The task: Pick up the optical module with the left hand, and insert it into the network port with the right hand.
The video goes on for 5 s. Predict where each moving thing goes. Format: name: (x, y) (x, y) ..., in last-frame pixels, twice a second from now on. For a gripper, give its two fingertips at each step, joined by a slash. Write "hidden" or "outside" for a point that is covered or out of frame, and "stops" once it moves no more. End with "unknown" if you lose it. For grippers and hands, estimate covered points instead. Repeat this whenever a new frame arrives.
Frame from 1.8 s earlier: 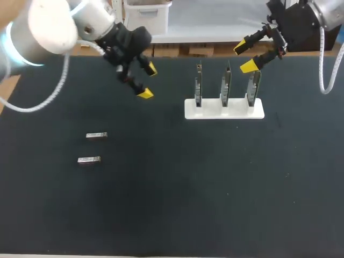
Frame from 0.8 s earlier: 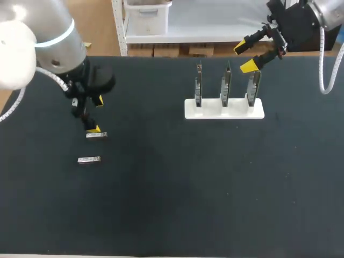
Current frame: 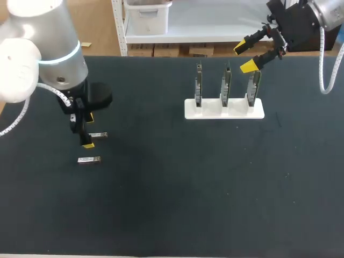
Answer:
silver optical module: (97, 135) (97, 135) (97, 135) (100, 122) (107, 91) (115, 59) (143, 39) (185, 28) (214, 23) (221, 31) (226, 40)
robot's left gripper: (90, 123)/(90, 146) (88, 126)/(88, 149) (89, 127)/(89, 150) (91, 129)/(90, 144) (92, 136)/(91, 139) (103, 86)/(104, 89) (142, 22)/(143, 25) (195, 20)/(196, 23) (213, 28)/(213, 31) (220, 35)/(220, 37) (225, 47)/(225, 49)

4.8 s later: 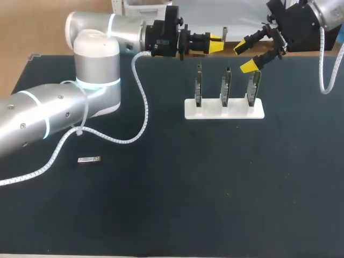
silver optical module: (224, 38) (228, 43) (232, 47) (233, 50) (231, 51) stops
robot's left gripper: (223, 43)/(223, 45) (227, 51)/(227, 53) (231, 52)/(231, 55) (232, 55)/(232, 57) (230, 57)/(230, 59) stops
robot's right gripper: (242, 70)/(236, 53) (242, 70)/(236, 53) (242, 70)/(236, 53) (242, 70)/(236, 53) (242, 70)/(236, 53) (242, 70)/(236, 53) (242, 70)/(236, 53) (241, 62)/(236, 44) (239, 60)/(234, 42) (233, 58)/(229, 40) (229, 53)/(227, 42)

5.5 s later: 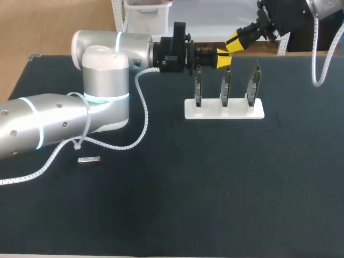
robot's left gripper: (230, 58)/(230, 60) (230, 54)/(231, 65) (224, 55)/(227, 73) (220, 60)/(223, 78) (217, 62)/(218, 81) (219, 62)/(220, 81) (218, 65)/(219, 83) (219, 66)/(220, 85) (219, 64)/(220, 82) (219, 67)/(219, 86) (219, 67)/(219, 86)

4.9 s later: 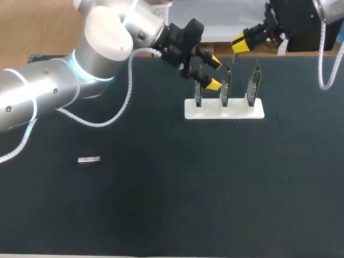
silver optical module: (234, 53) (232, 53) (230, 55) (229, 57) (228, 57) stops
robot's right gripper: (234, 49)/(234, 46) (232, 49)/(231, 46) (229, 51)/(229, 48) (228, 53)/(227, 50) (227, 53)/(227, 50) (227, 56)/(226, 52) (226, 56)/(225, 53) (226, 56)/(225, 53) (226, 53)/(226, 50) (226, 56)/(225, 53) (226, 57)/(226, 53)

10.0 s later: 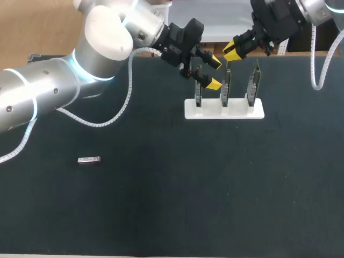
silver optical module: (227, 61) (227, 60) (227, 60) (227, 61) (227, 61) (228, 61) (228, 61) (228, 63) (228, 65) (227, 67) (227, 68)
robot's right gripper: (227, 58)/(226, 54) (226, 56)/(226, 53) (226, 58)/(225, 54) (226, 57)/(225, 53) (226, 58)/(225, 54) (226, 58)/(225, 54) (227, 57)/(226, 53) (226, 60)/(226, 56) (227, 62)/(226, 58) (226, 63)/(225, 58) (230, 61)/(226, 42)

